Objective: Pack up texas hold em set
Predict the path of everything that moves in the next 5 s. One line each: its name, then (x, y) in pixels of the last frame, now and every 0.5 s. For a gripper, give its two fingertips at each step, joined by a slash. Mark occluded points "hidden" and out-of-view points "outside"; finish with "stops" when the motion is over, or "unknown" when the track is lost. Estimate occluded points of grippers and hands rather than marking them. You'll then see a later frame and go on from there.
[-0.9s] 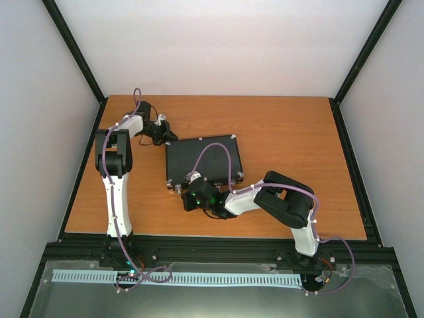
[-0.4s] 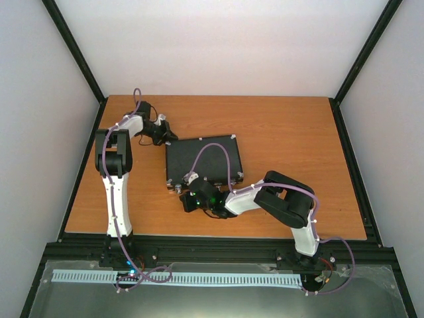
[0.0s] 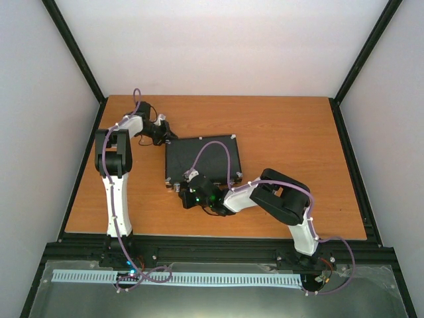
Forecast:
black poker case: (203, 160) (203, 160) (209, 161) (211, 162) (212, 163) (212, 162) (211, 158) stops
robot's left gripper: (178, 139)/(178, 139) (178, 140)/(178, 140) (180, 144)/(180, 144) (182, 147)/(182, 147) (184, 148)/(184, 148) stops
robot's right gripper: (179, 194)/(179, 194) (181, 194)/(181, 194) (213, 206)/(213, 206) (208, 205)/(208, 205) (197, 205)/(197, 205) (197, 202)/(197, 202) (194, 199)/(194, 199) (204, 201)/(204, 201) (210, 195)/(210, 195) (204, 194)/(204, 194) (203, 195)/(203, 195)

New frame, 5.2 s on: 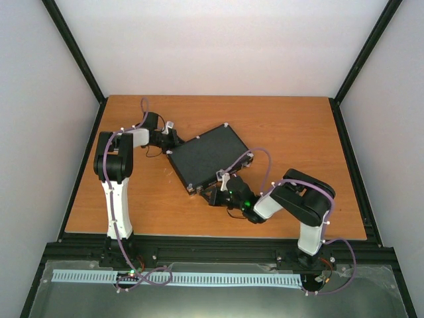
robot's left gripper: (187, 147)/(187, 147) (187, 146)/(187, 146) (185, 142)/(185, 142) (186, 142)/(186, 142) (181, 142)/(181, 142) (181, 126)/(181, 126) (192, 133)/(192, 133) (197, 133)/(197, 133) (205, 132)/(205, 132) (204, 132)/(205, 131) (182, 127)/(196, 115)
robot's right gripper: (201, 193)/(201, 193) (198, 195)/(198, 195) (196, 190)/(196, 190) (201, 189)/(201, 189) (234, 160)/(234, 160) (250, 148)/(250, 148) (251, 159)/(251, 159) (251, 159)/(251, 159) (247, 155)/(247, 155) (248, 155)/(249, 156) (250, 147)/(272, 152)

